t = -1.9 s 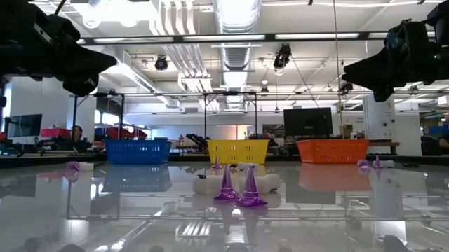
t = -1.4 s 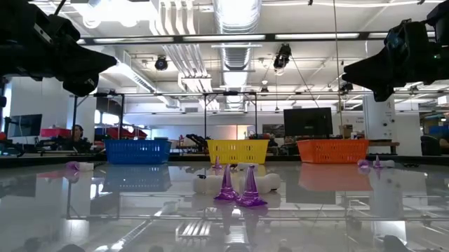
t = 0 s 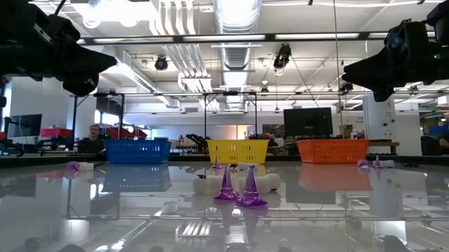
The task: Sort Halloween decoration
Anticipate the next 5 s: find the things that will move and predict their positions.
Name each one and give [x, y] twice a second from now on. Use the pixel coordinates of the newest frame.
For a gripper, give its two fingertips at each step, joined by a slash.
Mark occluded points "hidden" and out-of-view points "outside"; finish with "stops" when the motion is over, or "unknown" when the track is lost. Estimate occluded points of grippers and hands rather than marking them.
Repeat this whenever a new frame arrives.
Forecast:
robot's left gripper: [115, 64]/[115, 64] [115, 64]/[115, 64] [116, 64]/[116, 64] [119, 65]/[119, 65] [121, 65]/[121, 65] [124, 73]/[124, 73] [129, 84]/[129, 84] [131, 60]/[131, 60] [133, 48]/[133, 48] [128, 42]/[128, 42] [130, 46]/[131, 43]
robot's right gripper: [343, 84]/[341, 90] [341, 78]/[340, 83] [341, 77]/[340, 86] [339, 80]/[340, 89] [339, 85]/[341, 94] [339, 91]/[340, 99] [338, 91]/[340, 99] [338, 90]/[340, 99] [337, 84]/[338, 93] [336, 83]/[339, 94] [335, 57]/[336, 73]

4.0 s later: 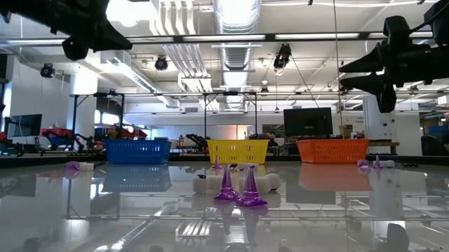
robot's left gripper: [133, 48]/[133, 48] [128, 42]/[128, 42] [130, 46]/[131, 43] [122, 48]/[123, 46] [109, 53]/[109, 50] [98, 52]/[98, 49] [90, 54]/[90, 52] [86, 55]/[86, 53] stops
robot's right gripper: [337, 84]/[338, 93] [336, 83]/[339, 94] [335, 57]/[336, 73] [338, 63]/[341, 71] [342, 113]/[349, 118] [352, 130]/[368, 133] [360, 143]/[376, 144] [370, 160]/[387, 159] [367, 170]/[381, 168] [370, 170]/[374, 169] [373, 165]/[373, 165]

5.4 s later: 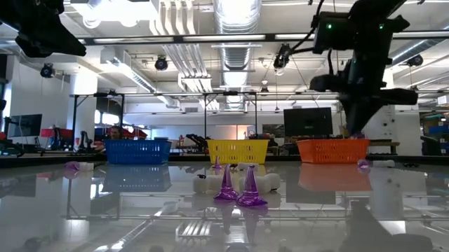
purple witch hat: [356, 132] [335, 118] hidden hidden hidden hidden hidden hidden hidden hidden hidden
black toy spider: [99, 164] [99, 164] [99, 164] [99, 164] [99, 164] [99, 164] [99, 164] [99, 164] [99, 164] [99, 164] [107, 154]
robot's left gripper: [86, 55]/[86, 53] [86, 55]/[86, 53] [86, 55]/[86, 53] [95, 51]/[95, 46] [119, 63]/[120, 59] [127, 84]/[128, 81] [115, 112]/[117, 110] [98, 144]/[99, 144] [98, 165]/[100, 166] [95, 168]/[97, 169] [108, 154]/[108, 154]
robot's right gripper: [351, 136]/[352, 136] [327, 124]/[328, 124] [330, 133]/[331, 133] [324, 132]/[331, 134] [305, 108]/[312, 113] [291, 72]/[295, 77] [293, 74]/[298, 78] [293, 73]/[298, 78] [296, 75]/[301, 80] stops

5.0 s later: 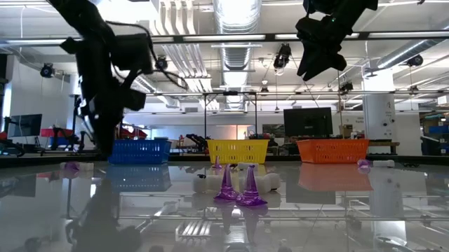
black toy spider: [107, 154] [141, 120] hidden hidden hidden hidden hidden hidden hidden hidden hidden
robot's left gripper: [108, 154]/[108, 154] [148, 113]/[148, 113] [137, 134]/[137, 134] [139, 137]/[141, 137] [127, 110]/[129, 108] [119, 87]/[120, 86] [114, 85]/[113, 84] stops
robot's right gripper: [298, 76]/[303, 81] [300, 77]/[305, 82] [304, 80]/[309, 84] [304, 79]/[309, 84] [297, 56]/[300, 66] outside/[277, 13] [228, 59]/[234, 75] [247, 105]/[250, 118] [255, 108]/[250, 118] [252, 113]/[243, 121] [259, 130]/[250, 139]

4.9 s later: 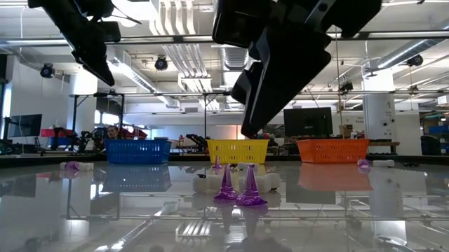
white ghost figurine: [261, 183] [261, 183] [261, 183] [261, 183] [261, 183] [260, 183] [257, 182] [253, 181] stops
robot's right gripper: [255, 125]/[247, 134] [267, 147]/[257, 154] [269, 161]/[259, 168] [270, 175]/[262, 180] [273, 178]/[264, 183] [274, 183]/[273, 184] [260, 156]/[260, 157] [237, 126]/[237, 126] [251, 127]/[251, 130] [260, 152]/[252, 157] [264, 191]/[254, 190]

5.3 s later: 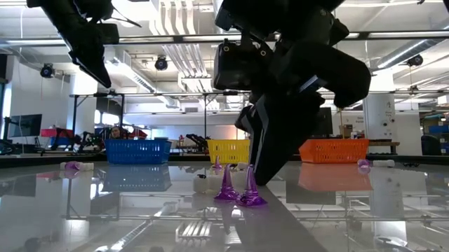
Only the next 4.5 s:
white ghost figurine: [251, 181] [239, 138] [238, 125] [243, 128] [252, 133] [250, 138] hidden hidden hidden hidden
robot's left gripper: [108, 86]/[109, 84] [108, 86]/[108, 84] [110, 84]/[110, 82] [111, 84]/[110, 82] [110, 84]/[110, 82] [111, 84]/[111, 82] [128, 91]/[130, 88] [136, 86]/[137, 83] [130, 83]/[130, 81] [130, 83]/[130, 80]
robot's right gripper: [268, 197]/[262, 196] [250, 150]/[250, 151] [230, 112]/[230, 112] [246, 127]/[247, 127] [256, 135]/[257, 135] [250, 131]/[255, 133] [257, 102]/[261, 106] [242, 93]/[244, 101] [227, 122]/[230, 128] [234, 169]/[238, 169]

